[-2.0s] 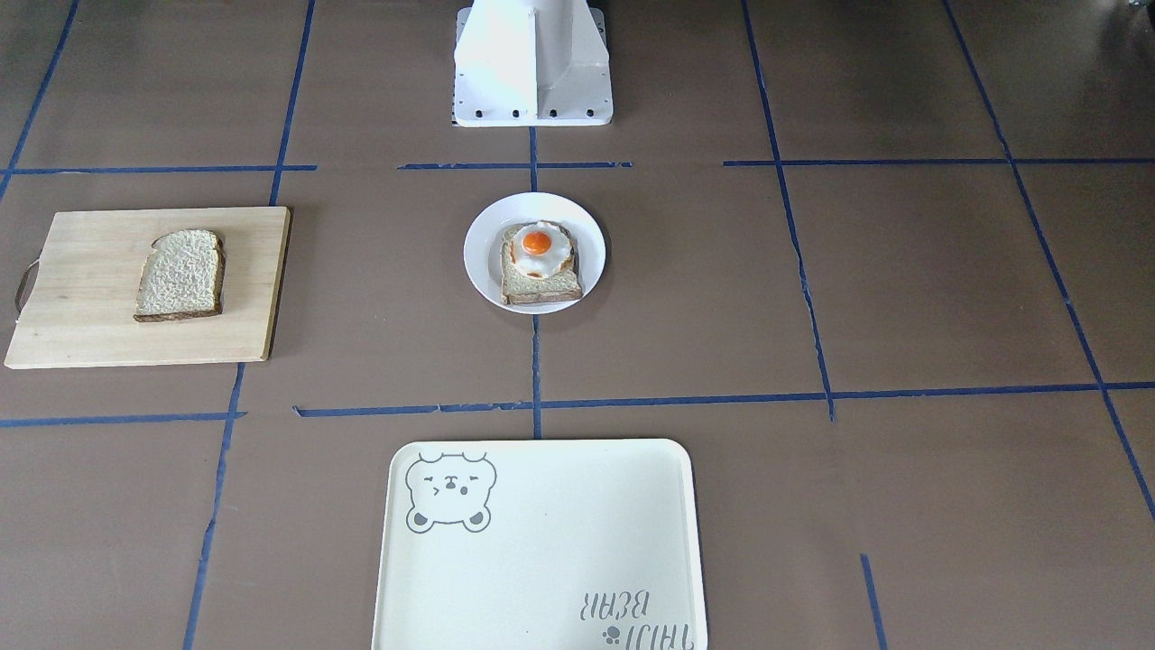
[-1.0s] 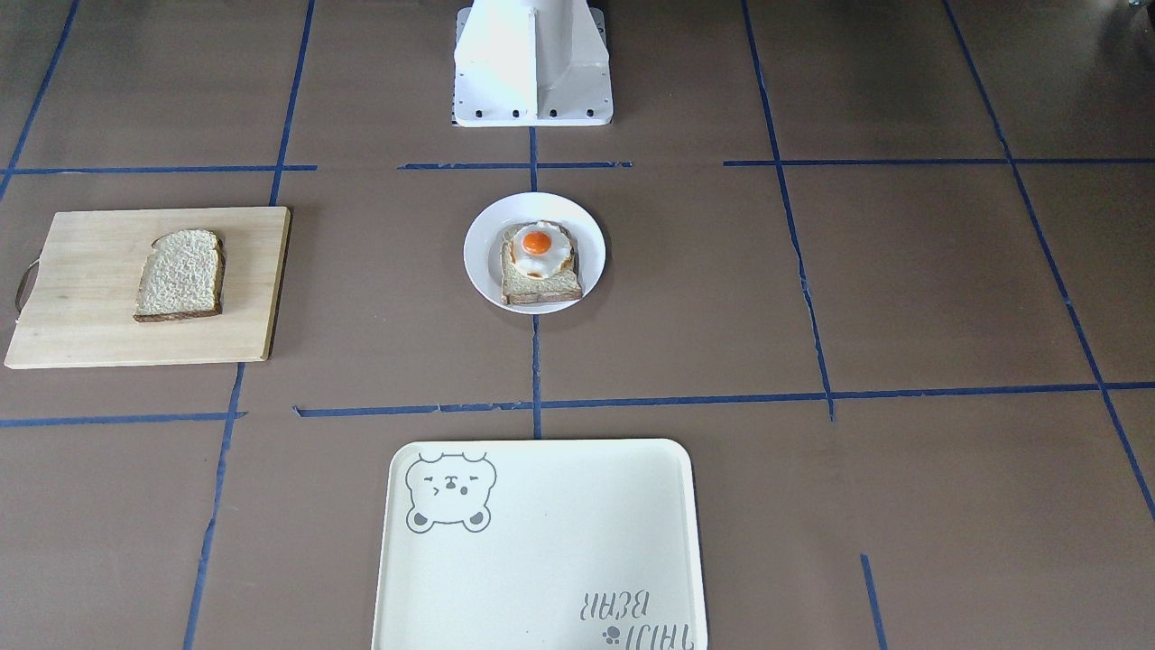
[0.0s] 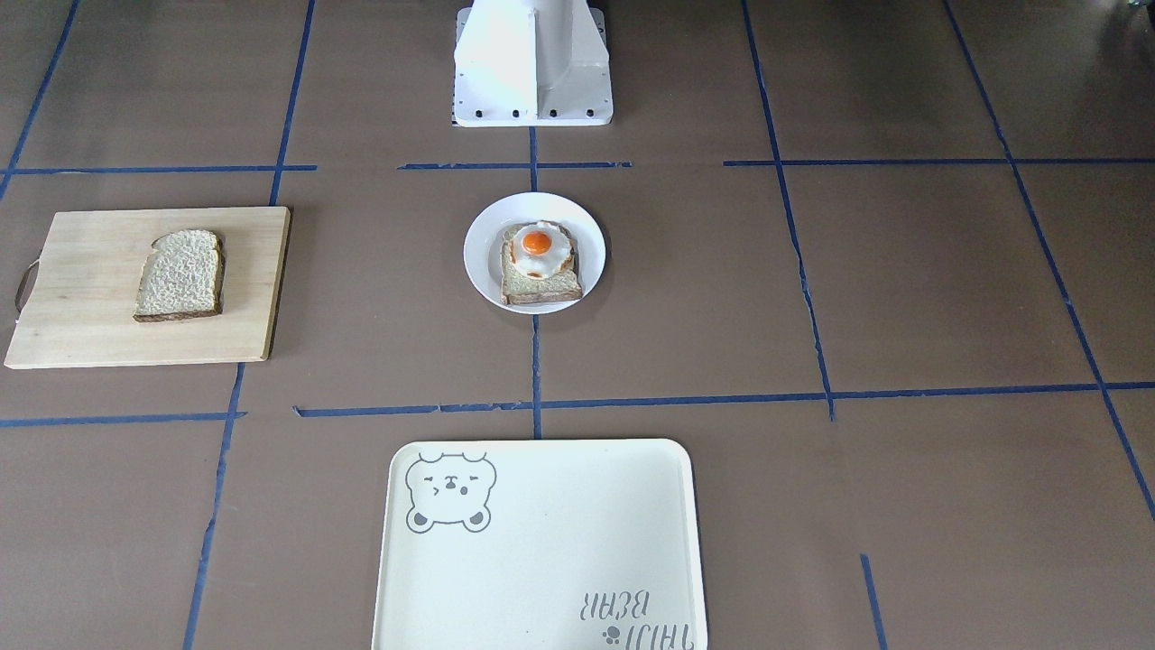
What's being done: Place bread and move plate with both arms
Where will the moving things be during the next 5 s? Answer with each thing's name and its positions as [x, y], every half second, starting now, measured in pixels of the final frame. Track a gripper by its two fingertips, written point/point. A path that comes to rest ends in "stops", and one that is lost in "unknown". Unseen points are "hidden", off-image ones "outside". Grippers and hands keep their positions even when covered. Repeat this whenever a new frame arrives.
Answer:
plain bread slice: [180, 274] [180, 274] [180, 274] [180, 274] [180, 274] [180, 274] [182, 275] [185, 276] [187, 276] [200, 271] [235, 265]
robot's right gripper: outside [37, 215]/outside [137, 248]/[84, 262] [171, 264]/[124, 272] [167, 269]/[137, 274] [167, 271]/[138, 275] [167, 271]/[143, 274] [161, 272]/[155, 272] [161, 270]/[159, 270] [167, 264]/[166, 265] [187, 255]/[185, 255]

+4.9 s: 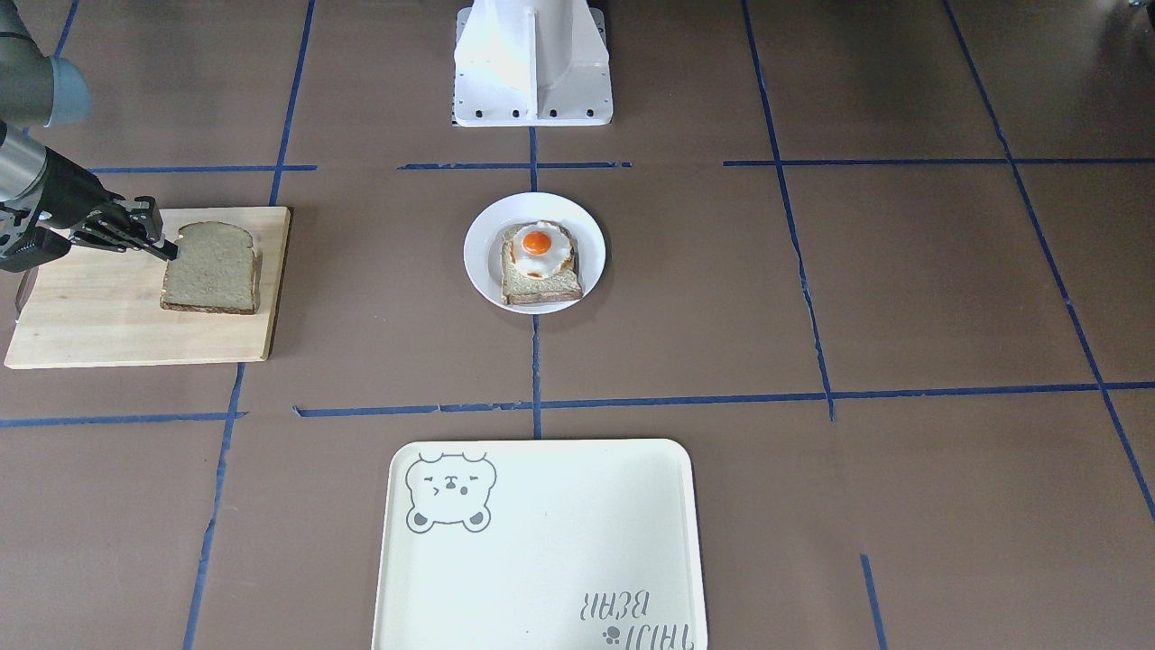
plain bread slice: [211, 267] [327, 255] [442, 243] [508, 238] [521, 242] [534, 245] stops
robot's left gripper: outside outside outside outside outside outside outside outside outside outside/[1142, 172] [1054, 210]/[1006, 197]
robot's right gripper: [180, 256]/[178, 257] [229, 245]/[228, 246] [376, 234]/[374, 235] [509, 224]/[507, 225] [522, 228]/[520, 229] [516, 232]/[515, 233] [506, 234]/[505, 235] [505, 235]/[501, 237] [514, 232]/[484, 245] [463, 258]/[414, 275] [367, 285]/[315, 296]

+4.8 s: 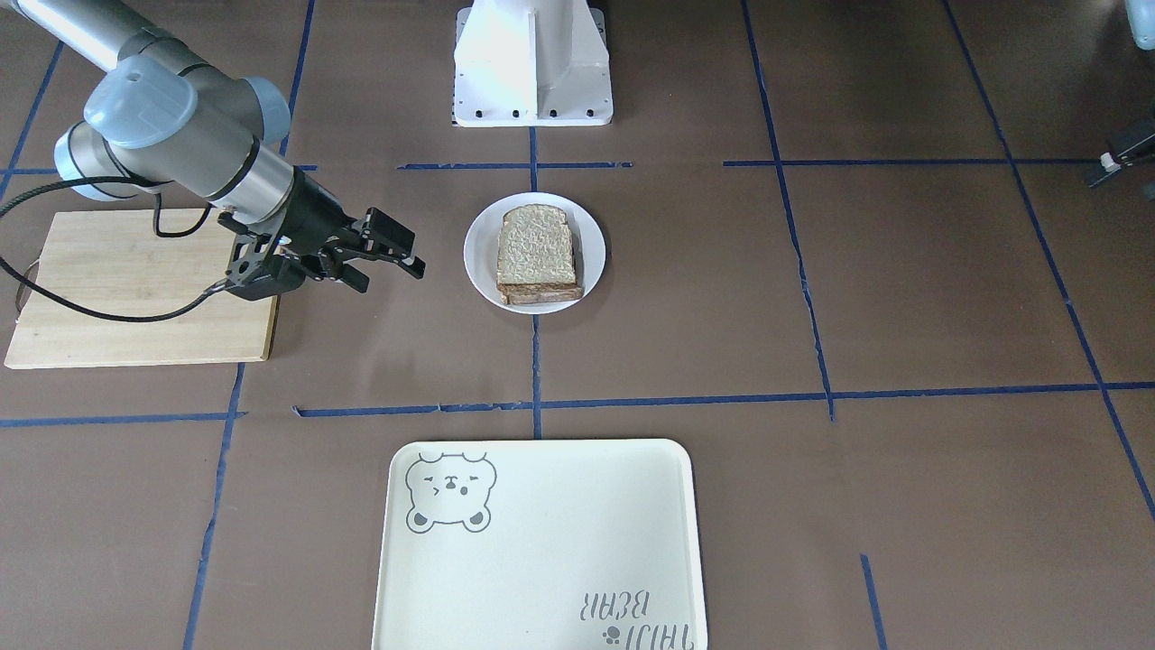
robot's left gripper: [1139, 196]/[1086, 184] [956, 227]/[910, 217] [793, 244]/[749, 233] [681, 245]/[643, 230] [648, 262]/[617, 246] [612, 246]/[592, 234] [607, 246]/[592, 236] [606, 253]/[590, 244] [596, 254]/[583, 246] [587, 249]/[576, 242] [580, 243]/[579, 241]
robot's right gripper: [420, 276]/[369, 289] [293, 291]/[238, 304] [212, 294]/[157, 306] [159, 299]/[103, 308] [91, 311]/[22, 323] [60, 313]/outside stops

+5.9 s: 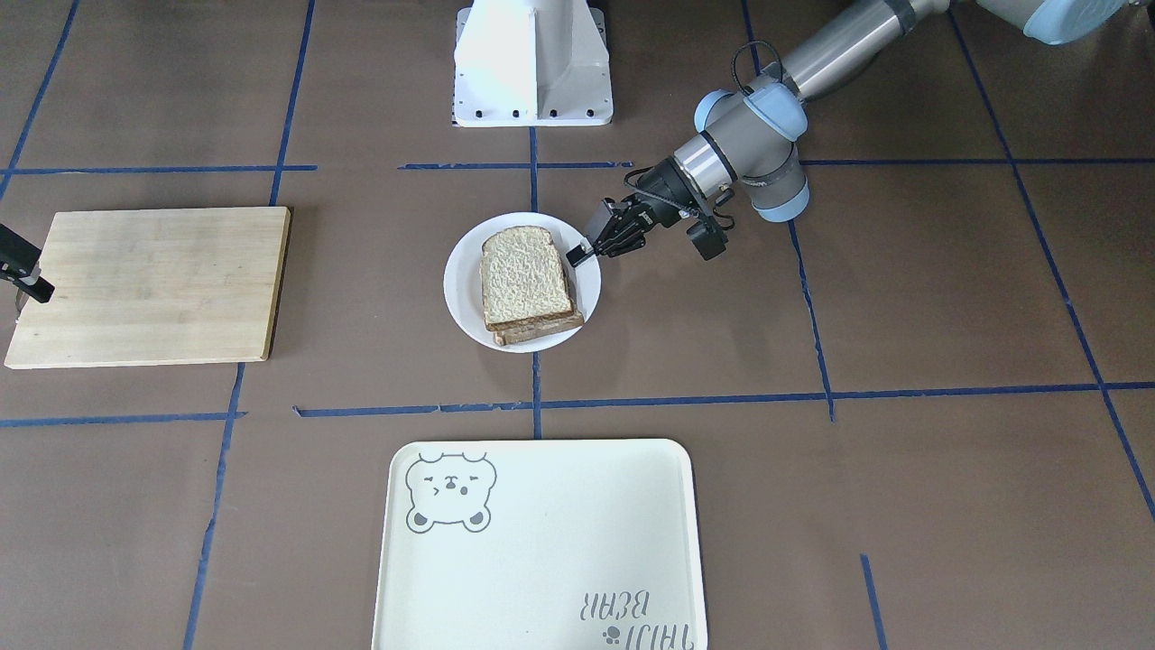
plain bread slice: [525, 278] [528, 394] [536, 460] [544, 520] [549, 558] stops
round white plate: [522, 282] [523, 390] [532, 452] [541, 509] [547, 545] stops
bread slice with fried egg: [531, 294] [535, 407] [544, 471] [554, 527] [559, 563] stops
robot's left gripper: [572, 264]/[570, 263] [571, 349]/[569, 349] [568, 456]/[566, 457] [573, 489]/[572, 491] [579, 491]/[577, 495] [586, 484]/[575, 499] [611, 468]/[600, 481] [684, 430]/[665, 440] [830, 379]/[792, 384] [1068, 315]/[1009, 311] outside
robot's right gripper: [54, 299]/outside [50, 292]/outside [44, 282]/outside [42, 272]/outside [43, 272]/outside [43, 272]/outside [44, 273]/outside [42, 274]/outside [26, 279]/outside outside outside

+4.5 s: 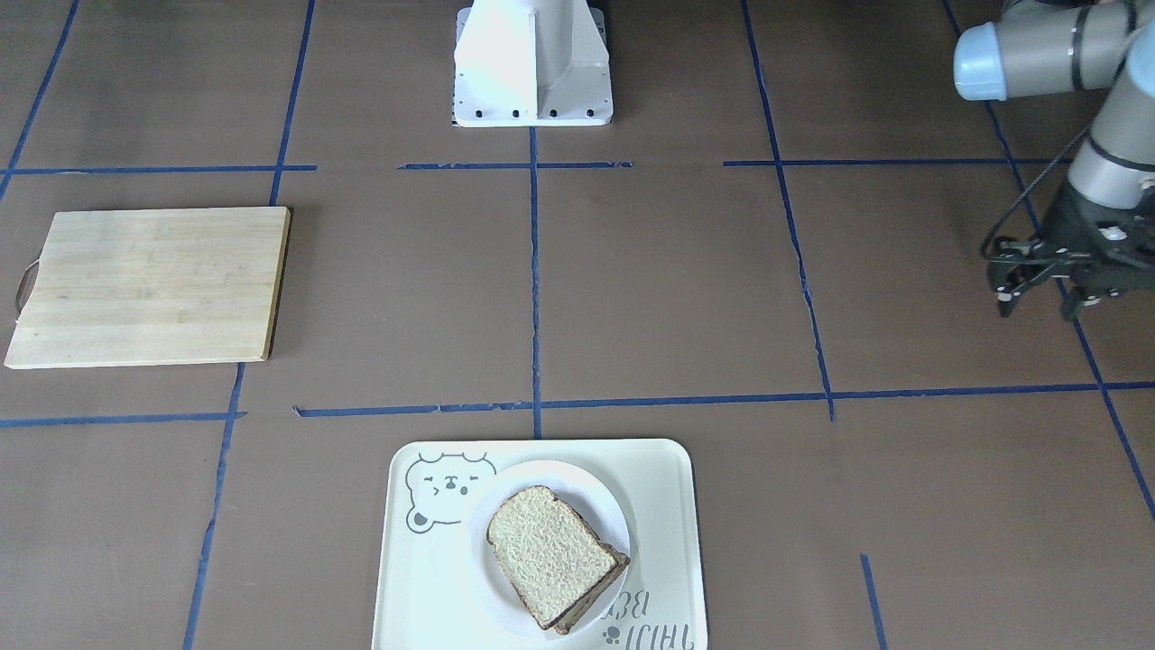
robot's left gripper: [1056, 317]/[998, 314] outside outside outside outside outside outside outside outside outside outside

